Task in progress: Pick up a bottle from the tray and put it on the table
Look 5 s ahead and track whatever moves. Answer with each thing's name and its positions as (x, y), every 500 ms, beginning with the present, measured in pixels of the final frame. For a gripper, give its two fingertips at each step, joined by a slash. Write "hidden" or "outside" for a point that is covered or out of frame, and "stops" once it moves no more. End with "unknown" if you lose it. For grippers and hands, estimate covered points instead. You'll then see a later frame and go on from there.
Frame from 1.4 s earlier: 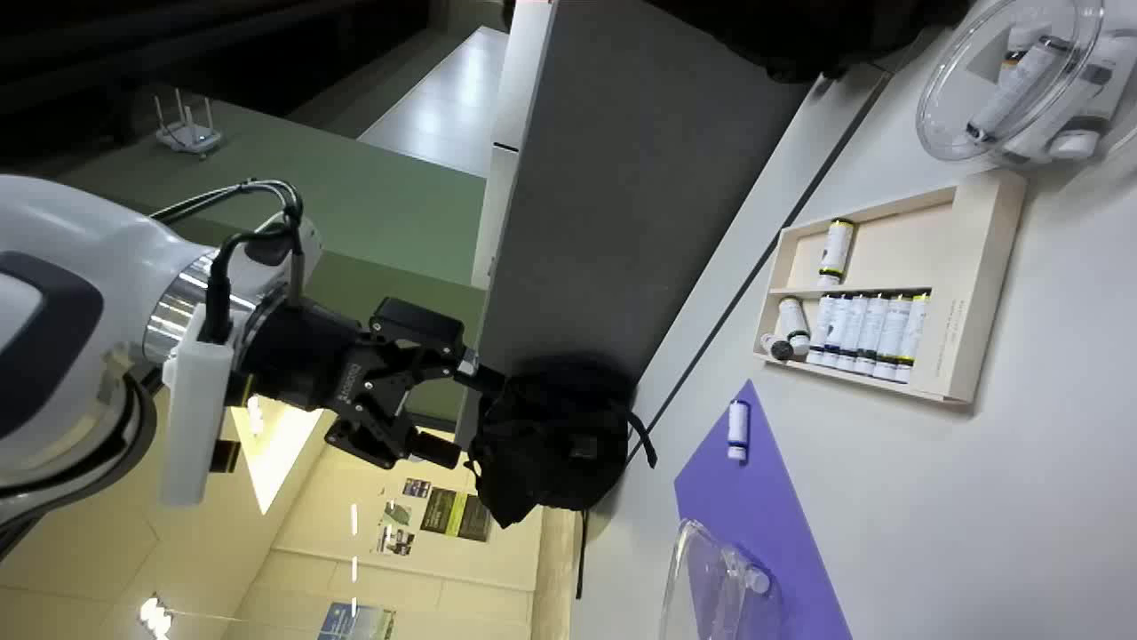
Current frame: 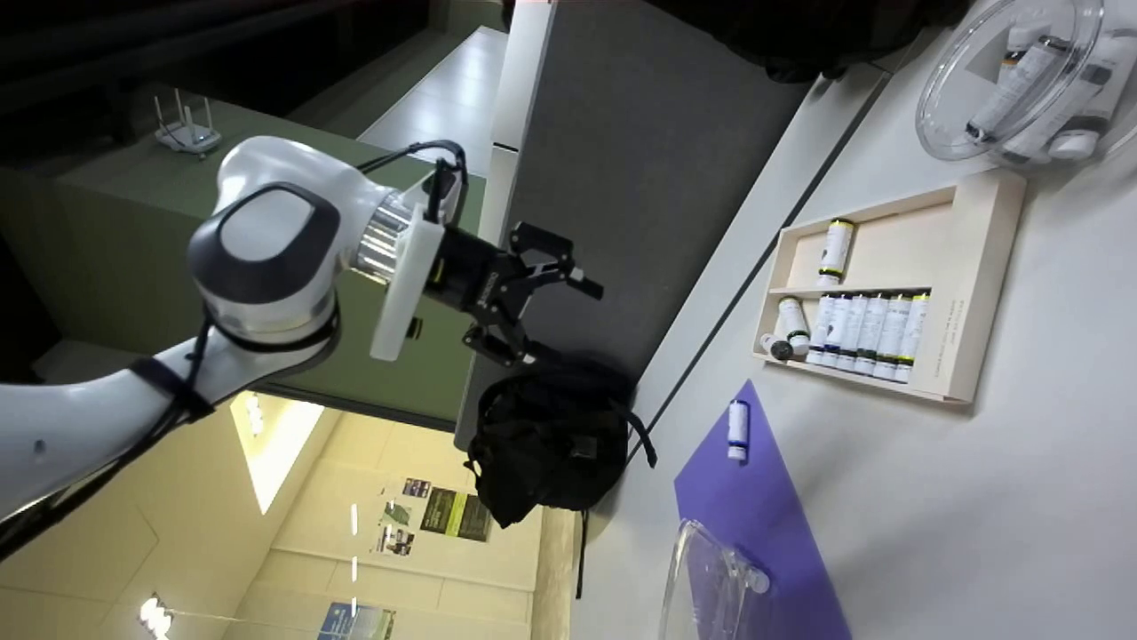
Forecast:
white paint tube with dark band: (776, 347) (776, 347) (776, 347) (776, 347) (776, 347) (776, 347) (776, 347) (758, 344) (708, 339) (661, 381) (668, 442)
black robot gripper: (602, 293)/(558, 361) (666, 239)/(632, 315) (663, 244)/(627, 318) (703, 276)/(664, 347) (744, 308)/(700, 376) (776, 323)/(731, 388) (788, 328)/(756, 379) (773, 338)/(757, 368) (727, 338)/(714, 362) (683, 381)/(669, 401) (692, 446)/(678, 465)

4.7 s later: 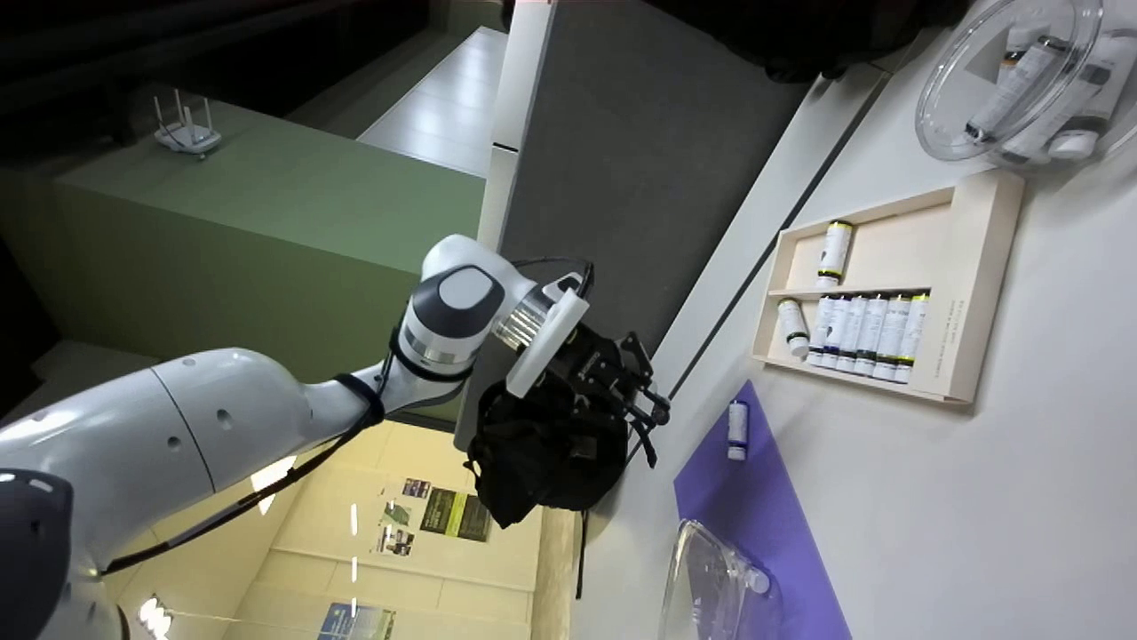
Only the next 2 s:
white paint tube with dark band: (647, 405) (678, 460) (700, 482) (721, 502) (739, 519)
black robot gripper: (668, 405)/(654, 425) (705, 467)/(690, 485) (724, 487)/(709, 506) (743, 504)/(727, 523) (759, 519)/(743, 539)

